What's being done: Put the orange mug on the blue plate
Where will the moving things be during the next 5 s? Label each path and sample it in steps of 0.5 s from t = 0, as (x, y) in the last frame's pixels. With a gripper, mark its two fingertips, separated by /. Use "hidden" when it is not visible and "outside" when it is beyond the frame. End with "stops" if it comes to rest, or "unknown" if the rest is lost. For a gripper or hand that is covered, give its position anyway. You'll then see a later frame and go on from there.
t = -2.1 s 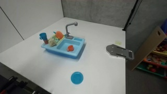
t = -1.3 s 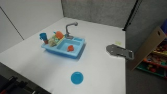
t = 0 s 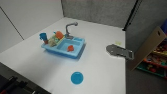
gripper: outside (27, 9)/(13, 8) (41, 14)/(30, 13) (50, 14)/(40, 13) (58, 18)/(48, 17) (62, 26)/(54, 24) (65, 32)/(57, 29) (66, 32)/(58, 29) (68, 37)/(60, 34) (71, 42)/(63, 39) (74, 45)/(67, 43)

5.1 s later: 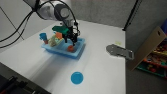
orange mug: (70, 48) (70, 48) (70, 48) (70, 48) (70, 48) (70, 49) (70, 49) (70, 48) (70, 42) (68, 40) (67, 43)
gripper: (74, 46)/(67, 43) (74, 48)/(68, 46) (74, 48)/(68, 45) (76, 48)/(70, 45) (75, 48)/(69, 45) (76, 50)/(70, 47) (75, 51)/(71, 49) (73, 48)/(71, 48) (71, 41)/(71, 41) (69, 39)/(68, 39) (69, 41)/(69, 41)

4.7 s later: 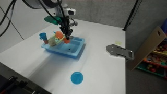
orange mug: (67, 40) (68, 45) (70, 56) (73, 62) (75, 68) (75, 69) (76, 70) (76, 74) (76, 76) stops
gripper: (68, 40)/(68, 40) (70, 44)/(70, 44) (73, 56)/(73, 55) (75, 65)/(75, 65) (78, 69)/(77, 69) (77, 69)/(77, 69) (78, 70)/(78, 70) (79, 75)/(78, 75) (78, 78)/(78, 77) stops

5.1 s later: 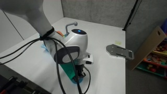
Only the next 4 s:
gripper: (78, 78)/(78, 77) (82, 78)/(77, 72) (80, 71)/(72, 64) (74, 61)/(67, 56) (71, 50)/(63, 46) (71, 38)/(61, 35) (63, 27)/(51, 25) (48, 14)/(34, 12) (35, 2)/(20, 2)

